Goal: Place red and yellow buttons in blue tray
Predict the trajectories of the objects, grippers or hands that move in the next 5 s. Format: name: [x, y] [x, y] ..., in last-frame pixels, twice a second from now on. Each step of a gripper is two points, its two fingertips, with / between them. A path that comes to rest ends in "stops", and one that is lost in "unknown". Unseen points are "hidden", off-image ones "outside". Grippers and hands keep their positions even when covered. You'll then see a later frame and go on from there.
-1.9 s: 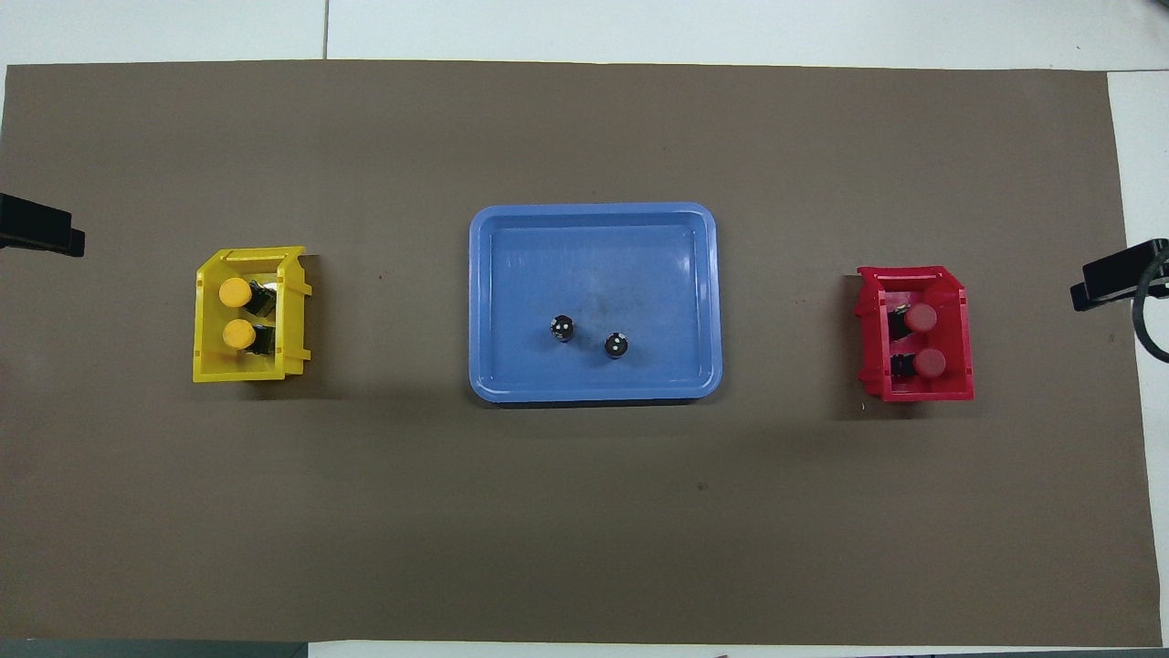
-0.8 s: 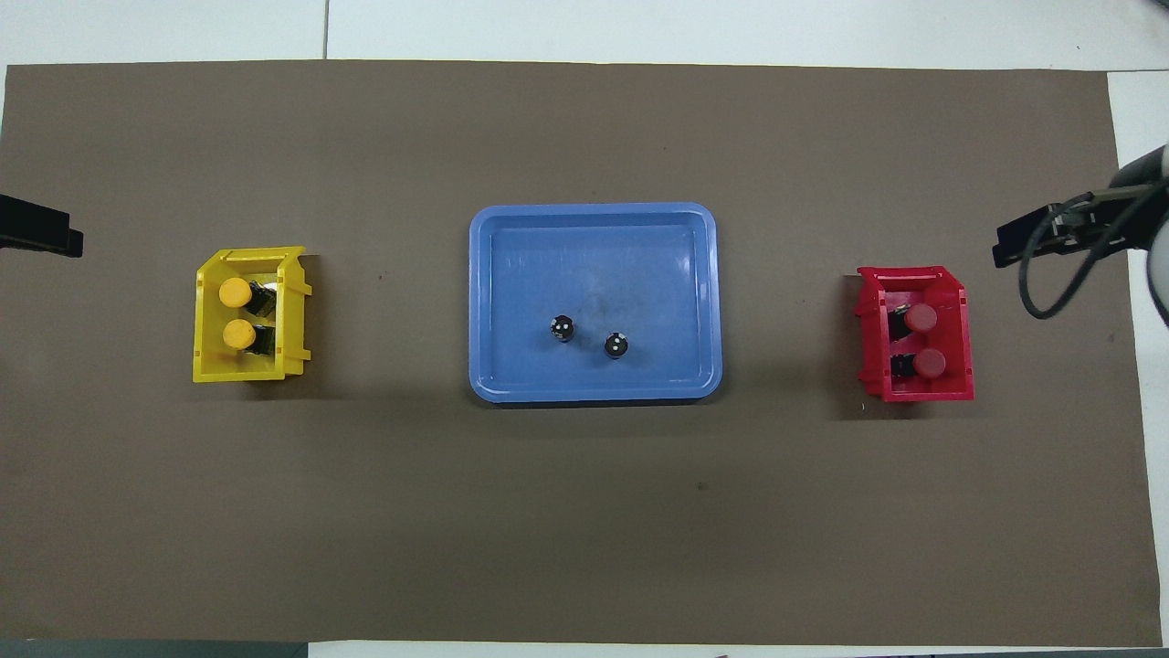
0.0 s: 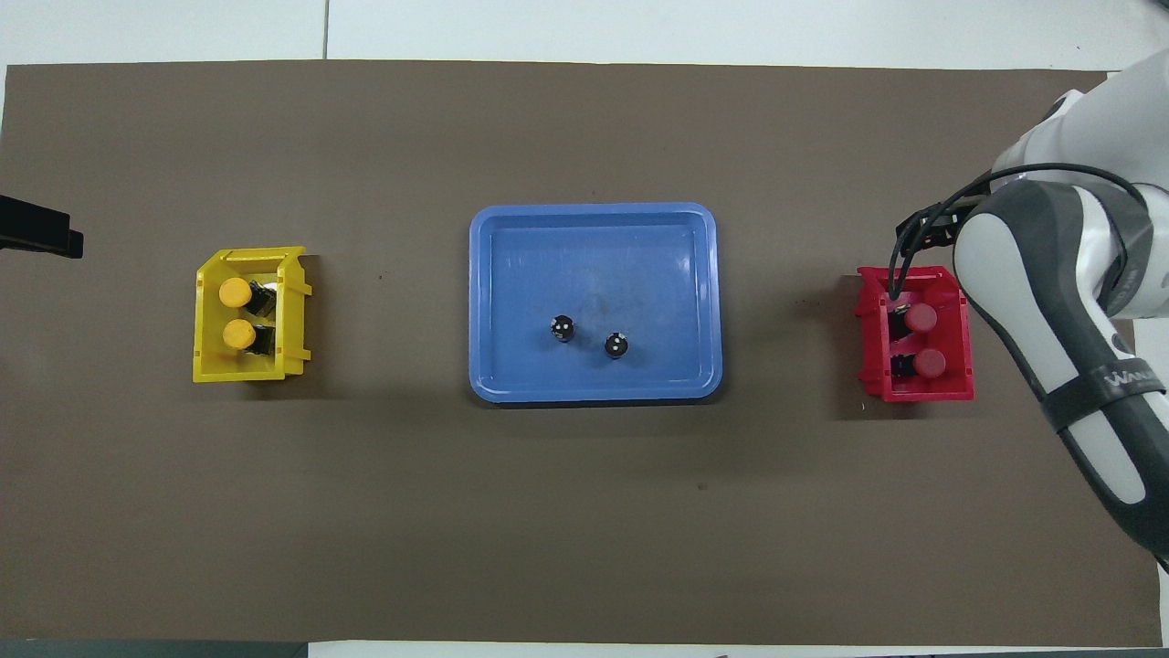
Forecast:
red push button: [913, 320] [913, 320] [913, 320] [913, 320] [913, 320] [924, 307] [939, 287] hidden hidden hidden hidden
robot's left gripper: [65, 243]/outside [66, 244]/outside [67, 247]/outside [68, 254]/outside [67, 254]/outside [67, 254]/outside [67, 255]/outside [68, 256]/outside [70, 258]/outside [146, 322]/[53, 328] [240, 362]/[161, 362]
robot's right gripper: [964, 241]/[905, 248] [946, 282]/[892, 290] [941, 297]/[891, 307] [942, 300]/[897, 309] [933, 304]/[902, 310] [936, 299]/[908, 306] [957, 255]/[924, 263] [783, 233]/[748, 237] [690, 215]/[659, 216] [687, 230]/[658, 231] [689, 248]/[661, 249]

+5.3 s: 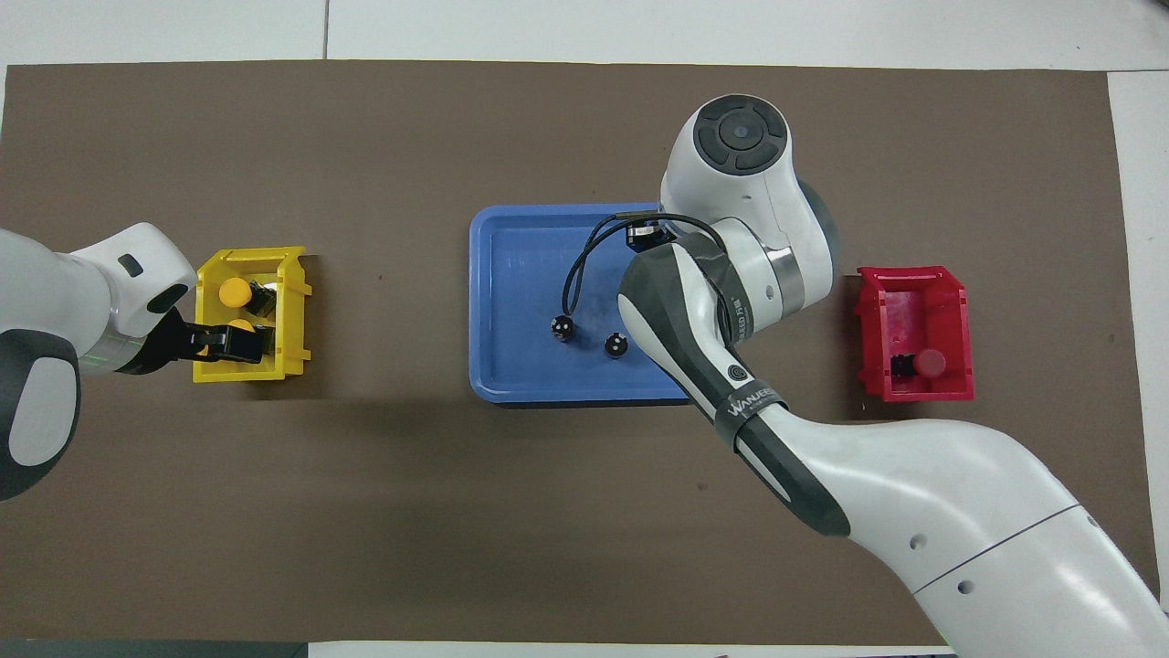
yellow push button: [248, 336] [248, 336] [248, 336] [248, 336] [248, 336] [248, 336] [248, 336] [224, 336] [222, 307] [472, 301] [563, 298]
robot's left gripper: [249, 352]/[172, 350] [241, 313]/[170, 312] [235, 322]/[169, 321] [257, 336]/[200, 336] [261, 338]/[207, 338] [257, 334]/[212, 334] [251, 335]/[221, 336] [218, 331]/[184, 331] [213, 293]/[174, 298] [481, 291]/[447, 295] [563, 289]/[533, 292]
robot's right gripper: [690, 250]/[661, 251] [688, 258]/[660, 258] [696, 272]/[667, 272] [699, 261]/[670, 260] [699, 251]/[661, 250] [714, 237]/[647, 235] [847, 210]/[769, 214] [979, 281]/[913, 294] [968, 325]/[913, 337] [955, 341]/[902, 353] [949, 349]/[902, 360]

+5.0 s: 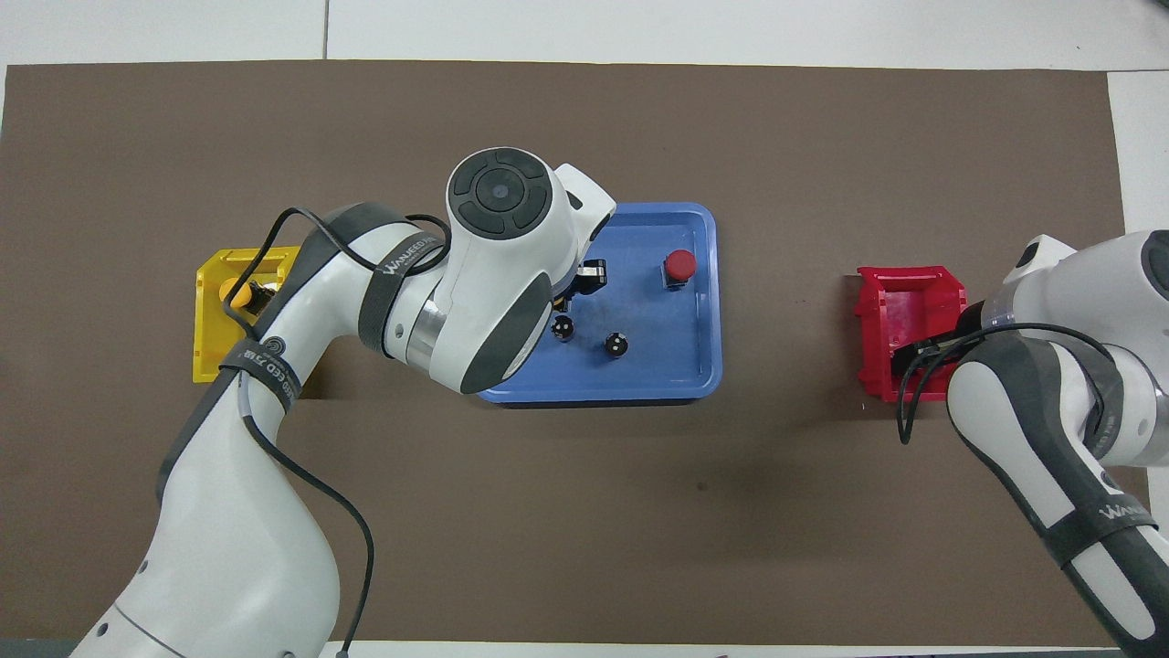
red push button: [919, 364] [919, 364] [919, 363] [926, 357] [946, 317] [902, 270] [850, 258] [767, 254] hidden hidden hidden
yellow push button: [563, 298] [567, 285] [568, 277] [559, 269] stops
robot's left gripper: [563, 290]/[532, 292] [568, 279]/[539, 282] [571, 265]/[542, 268] [566, 262]/[537, 265] [563, 261]/[534, 264] [580, 258]/[524, 264] [554, 240]/[487, 249] [376, 218]/[290, 232] [206, 279]/[119, 286] [193, 297]/[105, 305] [225, 277]/[147, 285]
robot's right gripper: [949, 349]/[902, 360] [946, 351]/[903, 361] [937, 354]/[909, 360] [944, 348]/[915, 355] [973, 303]/[941, 311] [917, 261]/[881, 266] [878, 241]/[841, 243] [743, 232]/[705, 230] [661, 221]/[628, 219] [647, 229]/[615, 229] [641, 244]/[611, 244]

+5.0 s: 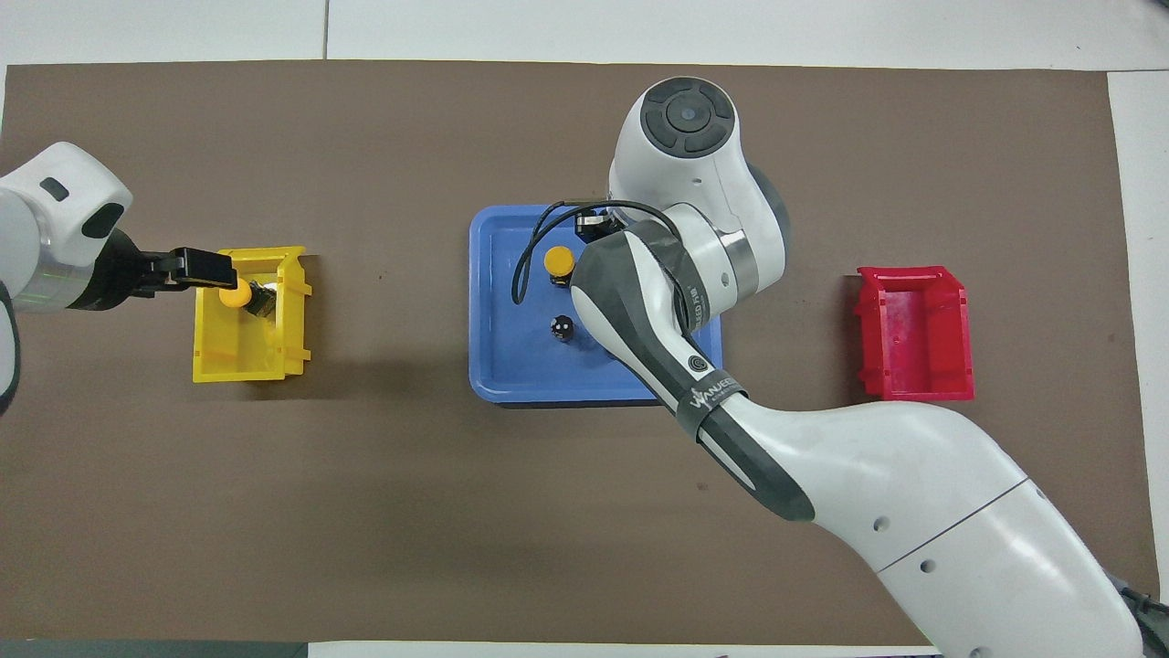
yellow push button: [247, 294] [247, 294] [247, 294] [247, 294] [242, 292] [235, 288] [299, 258] [453, 244] [497, 250] [509, 263] [512, 263]
robot's left gripper: [225, 276]/[146, 285] [242, 276]/[181, 282] [262, 281]/[205, 287] [257, 285]/[210, 290] [247, 286]/[216, 289] [233, 274]/[201, 277] [281, 210]/[243, 217] [459, 226]/[428, 235] [504, 232]/[479, 251] [513, 242]/[491, 263] [512, 247]/[490, 268]
robot's right gripper: [641, 244]/[611, 243] [643, 251]/[612, 251] [662, 253]/[607, 253] [696, 220]/[634, 218] [938, 203]/[845, 198] [1150, 267]/[1045, 262] outside/[1100, 280] outside/[1089, 287] outside/[1077, 282] outside/[1068, 283] [1167, 289]/[1065, 284]

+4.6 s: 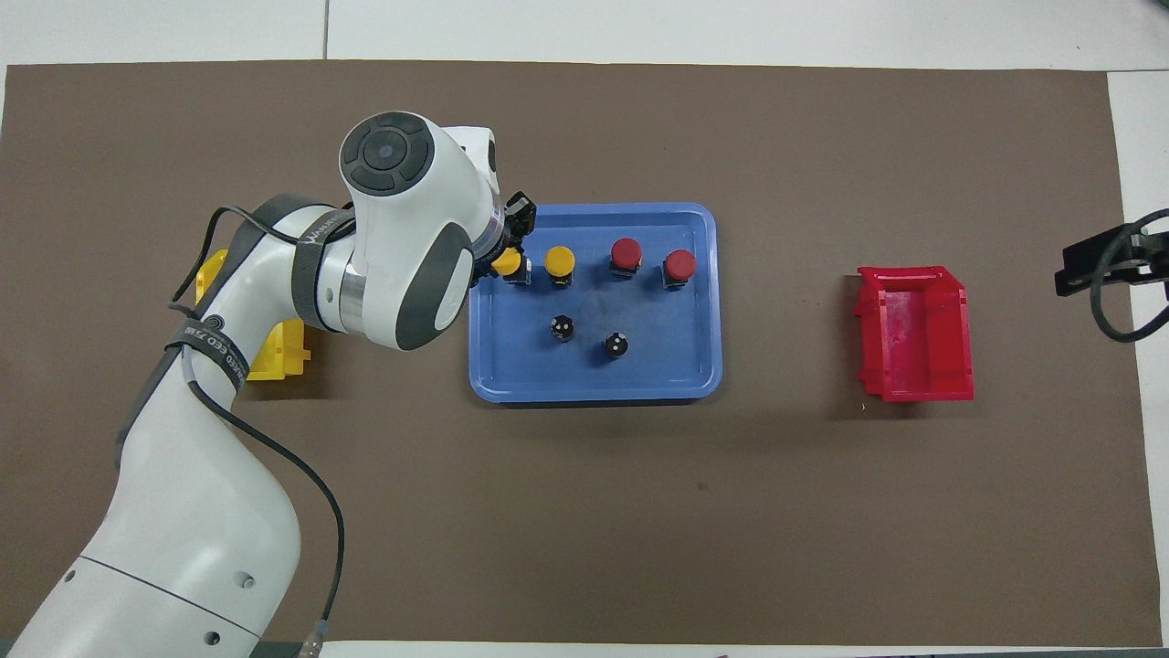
robot's left gripper: [513, 245]/[491, 267] [511, 246]/[490, 268] [516, 238]/[493, 260] [521, 228]/[473, 270] [505, 196]/[452, 244] [318, 239]/[228, 277] [42, 320]/outside [64, 308]/outside stops

